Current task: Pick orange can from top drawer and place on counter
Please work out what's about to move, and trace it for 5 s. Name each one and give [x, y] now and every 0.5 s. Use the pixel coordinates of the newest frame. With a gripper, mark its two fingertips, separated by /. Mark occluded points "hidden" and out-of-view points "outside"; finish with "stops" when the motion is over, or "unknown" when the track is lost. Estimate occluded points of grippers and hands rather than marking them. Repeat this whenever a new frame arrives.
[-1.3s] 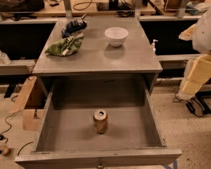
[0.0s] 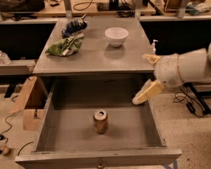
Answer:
orange can: [101, 121] [101, 121] [101, 121] [101, 121] [101, 121] [101, 121] [101, 121] [99, 121] [97, 118] [103, 94] [111, 56]
white gripper with yellow fingers: [134, 101]/[143, 56] [127, 104]/[137, 61] [119, 107]/[131, 65] [116, 112]/[128, 71] [108, 129]/[116, 88] [103, 133]/[109, 95] [99, 132]/[104, 101] [95, 127]/[99, 106] [92, 123]/[96, 105] [97, 95]/[104, 80] [104, 55]/[113, 41]

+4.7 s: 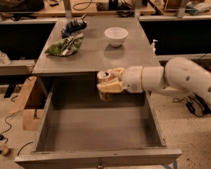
orange can: [105, 86] [114, 49] [124, 28] [130, 33] [130, 44] [130, 51] [131, 51] [130, 51] stops
white gripper with yellow fingers: [98, 86]/[107, 71] [107, 47]/[117, 35] [116, 24]/[129, 16] [122, 30]/[134, 22] [123, 42]/[134, 32] [124, 51]/[134, 40] [124, 50]/[134, 40] [123, 53]/[135, 39] [120, 61]/[137, 39] [121, 60]/[141, 35] [130, 51]/[150, 23]

